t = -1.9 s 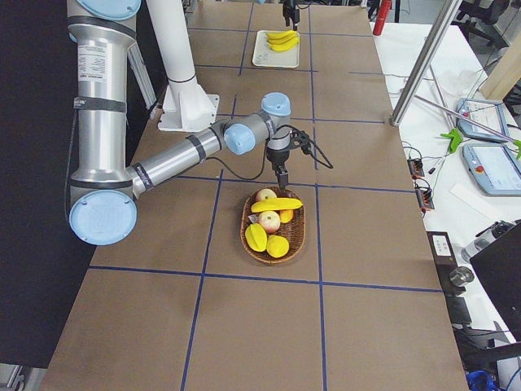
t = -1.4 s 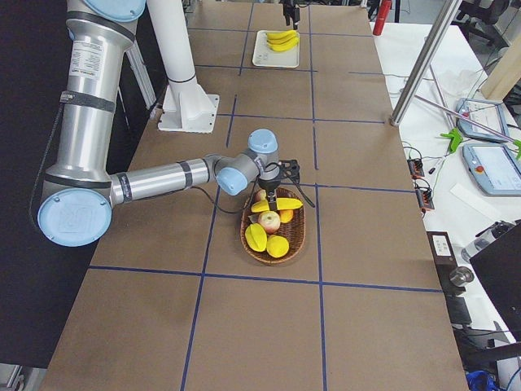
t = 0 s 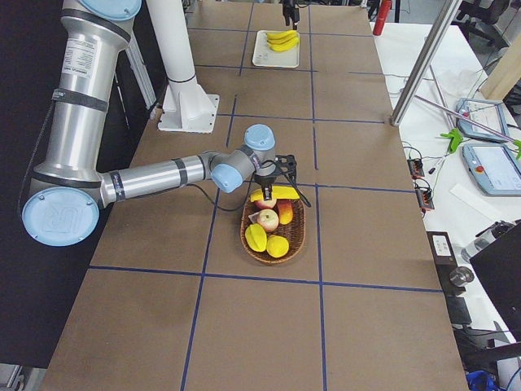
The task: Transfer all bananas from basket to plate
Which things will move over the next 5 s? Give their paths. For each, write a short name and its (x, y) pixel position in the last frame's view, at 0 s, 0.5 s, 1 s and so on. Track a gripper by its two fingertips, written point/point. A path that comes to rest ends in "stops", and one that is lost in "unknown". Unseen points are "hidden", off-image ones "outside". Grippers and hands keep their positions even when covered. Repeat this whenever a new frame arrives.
yellow banana: (274, 193) (290, 162) (293, 135) (294, 110) (294, 87) (286, 81) (279, 77) (279, 77) (279, 77) (279, 75) (279, 58)
robot's left gripper: (288, 26)/(295, 30) (288, 30)/(294, 34) (291, 39)/(298, 41) (289, 52)/(295, 53) (289, 61)/(298, 59) (289, 71)/(299, 67) (286, 78)/(296, 75) (289, 80)/(293, 79) (289, 80)/(293, 79) (290, 80)/(294, 79) (291, 67)/(294, 67)
robot's right gripper: (268, 191)/(268, 199) (281, 162)/(283, 170) (291, 129)/(294, 136) (290, 102)/(293, 109) (280, 87)/(283, 94) (272, 79)/(274, 86) (270, 75)/(272, 82) (270, 75)/(272, 82) (270, 70)/(274, 82) (276, 68)/(282, 87) (291, 91)/(293, 110)

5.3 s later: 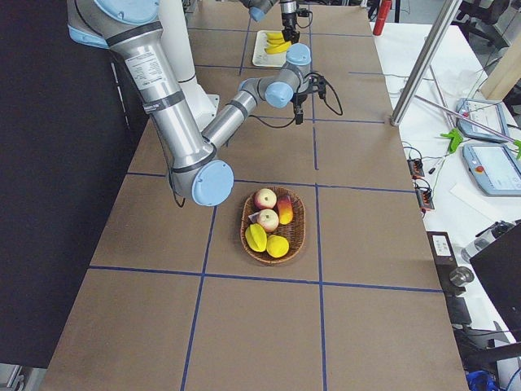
robot's left gripper: (291, 51)/(294, 52) (290, 44)/(293, 46) (290, 43)/(294, 45) (293, 26)/(299, 30) (292, 13)/(290, 18) outside/(285, 6) outside stops
robot's right gripper: (296, 105)/(298, 123) (299, 114)/(302, 131) (299, 114)/(303, 131) (300, 116)/(303, 133) (303, 128)/(309, 145) (309, 145)/(318, 162) (304, 185)/(317, 205) (287, 235)/(295, 262) (286, 241)/(290, 269) (280, 246)/(285, 274) (280, 246)/(284, 274)

